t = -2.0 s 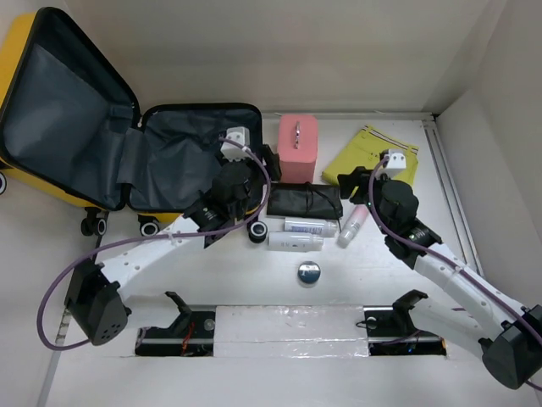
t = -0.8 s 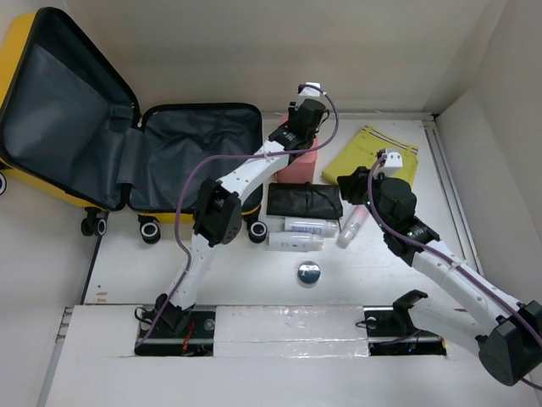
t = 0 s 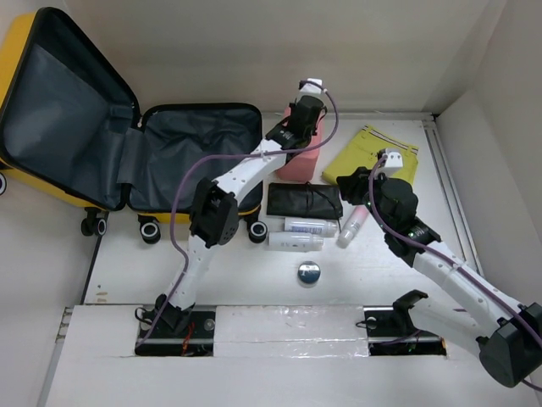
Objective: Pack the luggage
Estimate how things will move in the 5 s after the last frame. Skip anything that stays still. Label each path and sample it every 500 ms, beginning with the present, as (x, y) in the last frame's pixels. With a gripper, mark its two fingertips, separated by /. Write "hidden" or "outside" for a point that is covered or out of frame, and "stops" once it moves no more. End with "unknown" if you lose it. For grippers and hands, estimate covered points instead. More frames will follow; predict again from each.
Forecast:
pink cosmetic case: (300, 143) (219, 88) (180, 130) (177, 149) (164, 159) stops
pink and teal bottle: (354, 225) (354, 225) (354, 225) (354, 225) (354, 225) (354, 225) (354, 225) (356, 220) (341, 200) (256, 162) (246, 176)
robot's left gripper: (301, 119)/(304, 119) (209, 63)/(213, 62) (168, 121)/(171, 120) (171, 125)/(175, 125) (141, 126)/(170, 119) (264, 121)/(295, 122) (283, 219)/(308, 228) (278, 226)/(302, 236) (259, 207)/(285, 214) (232, 206)/(257, 207) (249, 216)/(279, 224)
robot's right gripper: (338, 176)/(348, 176) (337, 177)/(346, 176) (336, 177)/(345, 176) (335, 178)/(344, 177) (334, 177)/(348, 176) (345, 184)/(350, 184) (348, 218)/(372, 223) (352, 215)/(364, 220) (339, 193)/(351, 195) (244, 160)/(254, 160) (256, 147)/(269, 148)

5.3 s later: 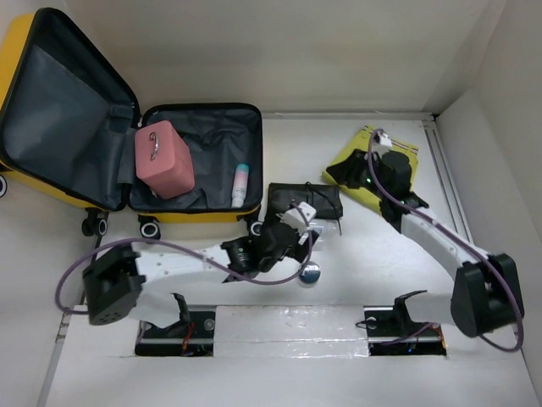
white bottle: (296, 242) hidden hidden hidden hidden (202, 170) stops
robot's left gripper: (282, 220)/(308, 239) (294, 227)/(313, 251) (295, 238)/(308, 253) (293, 235)/(302, 245) (241, 143)/(255, 142) (204, 159)/(220, 154) (259, 157)/(283, 159) (306, 214)/(323, 232) (307, 215)/(322, 233) (309, 222)/(319, 236) (305, 223)/(314, 232)
robot's right gripper: (326, 168)/(333, 168) (339, 189)/(350, 189) (339, 190)/(350, 191) (338, 190)/(349, 191) (335, 192)/(346, 192) (332, 193)/(343, 193) (346, 189)/(348, 189) (352, 188)/(363, 190) (349, 190)/(360, 192) stops

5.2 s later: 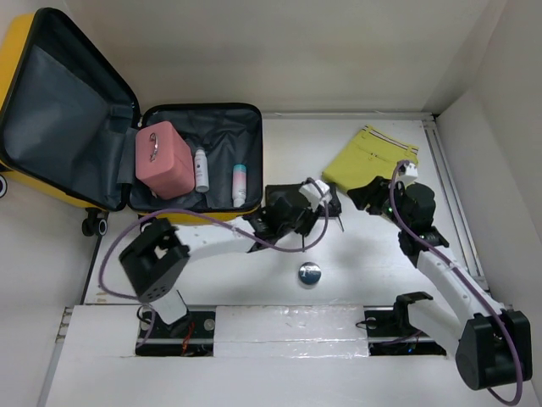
small round blue jar: (309, 273) (309, 273) (309, 273) hidden hidden hidden hidden hidden (208, 153) stops
black roll pouch: (303, 200) (303, 200) (303, 200) (303, 200) (303, 200) (303, 200) (303, 200) (303, 200) (303, 200) (303, 189) (301, 164)
robot's left gripper: (304, 211)/(314, 219) (225, 158)/(237, 154) (220, 164)/(243, 156) (294, 237)/(323, 252) (295, 270)/(322, 288) (303, 265)/(321, 274) (271, 188)/(291, 188) (201, 162)/(222, 151) (230, 160)/(258, 150) (260, 187)/(290, 186) (243, 183)/(272, 183)
robot's right gripper: (348, 190)/(359, 191) (346, 191)/(357, 192) (345, 192)/(356, 192) (347, 188)/(368, 191) (345, 191)/(366, 194) (345, 192)/(365, 194) (340, 194)/(360, 195) (336, 195)/(356, 195) (338, 195)/(355, 197) (324, 201)/(339, 206) (329, 198)/(329, 198)

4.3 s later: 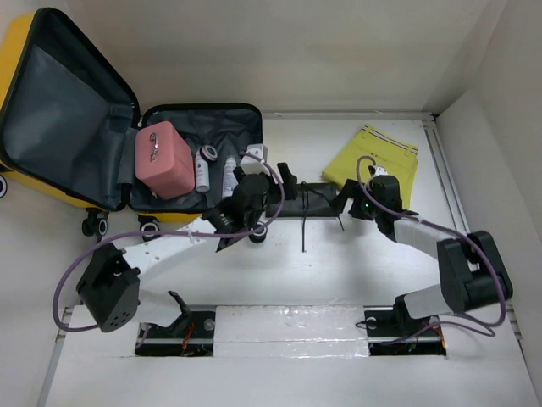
black roll pouch: (303, 200) (302, 175) (300, 149) (240, 145) (226, 153) (226, 153) (225, 150) (224, 149) (224, 149) (221, 146) (220, 147)
robot's left gripper: (265, 177)/(295, 176) (254, 184)/(284, 184) (224, 183)/(252, 181) (203, 189)/(227, 185) (200, 193)/(226, 185) (216, 188)/(246, 182) (207, 187)/(231, 179) (214, 186)/(241, 179) (210, 186)/(235, 178) stops
robot's right gripper: (330, 203)/(350, 207) (327, 203)/(327, 203) (333, 160)/(333, 160) (251, 140)/(251, 140) (241, 126)/(263, 125) (282, 130)/(282, 130) (251, 160)/(251, 160) (236, 128)/(242, 126) (227, 158)/(247, 154) (217, 146)/(238, 148) (219, 147)/(233, 149)

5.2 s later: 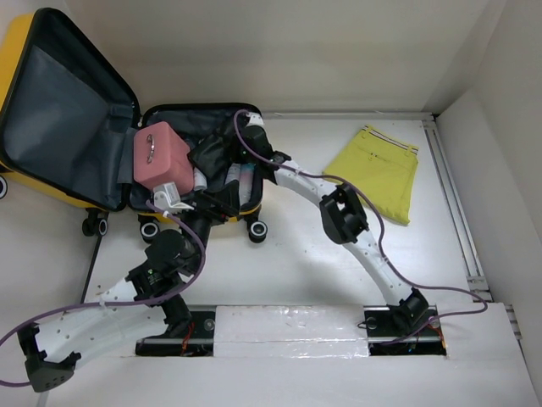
folded yellow shorts: (375, 173) (375, 173) (375, 173) (373, 173) (365, 176) (351, 180) (357, 176) (338, 173) (265, 147) (256, 151) (257, 153)
robot's left gripper: (212, 187)/(237, 180) (223, 175)/(250, 166) (323, 190)/(325, 190) (341, 198)/(359, 194) (320, 187)/(323, 186) (307, 200)/(325, 194) (330, 194)/(332, 192) (305, 170)/(308, 170) (228, 106)/(231, 105) (170, 126)/(182, 120) (216, 160)/(232, 154)
robot's right gripper: (226, 153)/(229, 153) (242, 111)/(253, 108) (369, 154)/(375, 155) (374, 170)/(383, 170) (369, 176)/(378, 176) (360, 179)/(368, 179) (361, 178)/(369, 178) (363, 175)/(371, 174) (359, 177)/(368, 176) (355, 180)/(363, 179) (350, 182)/(359, 181)

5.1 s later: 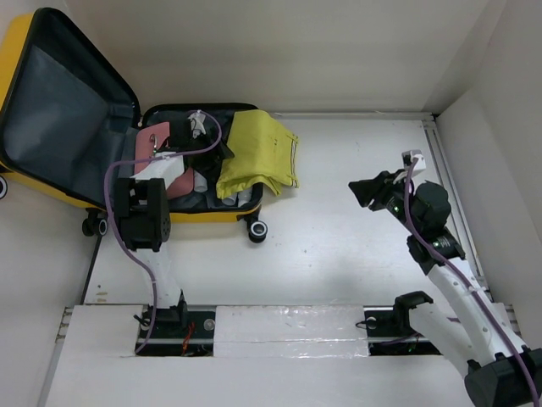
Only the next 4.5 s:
yellow suitcase: (127, 137) (127, 137) (127, 137) (127, 137) (127, 137) (127, 137) (127, 137) (128, 136) (135, 134) (174, 141)
folded yellow shorts: (257, 153) (257, 153) (247, 144) (211, 143) (196, 147) (195, 148) (195, 148) (195, 148) (196, 148) (200, 148)
robot's left gripper: (217, 161)/(233, 155) (232, 155)/(234, 154) (221, 130)/(223, 129) (174, 128)/(177, 127) (143, 139)/(167, 124) (54, 178)/(69, 146) (55, 199)/(72, 175) (34, 192)/(43, 175) (71, 163)/(73, 160) (198, 175)/(231, 181)
robot's right gripper: (350, 182)/(358, 181) (346, 183)/(355, 182) (346, 182)/(355, 181) (347, 182)/(356, 180) (346, 183)/(355, 181) (325, 198)/(327, 196) (302, 212)/(311, 204) (304, 208)/(315, 200) stops

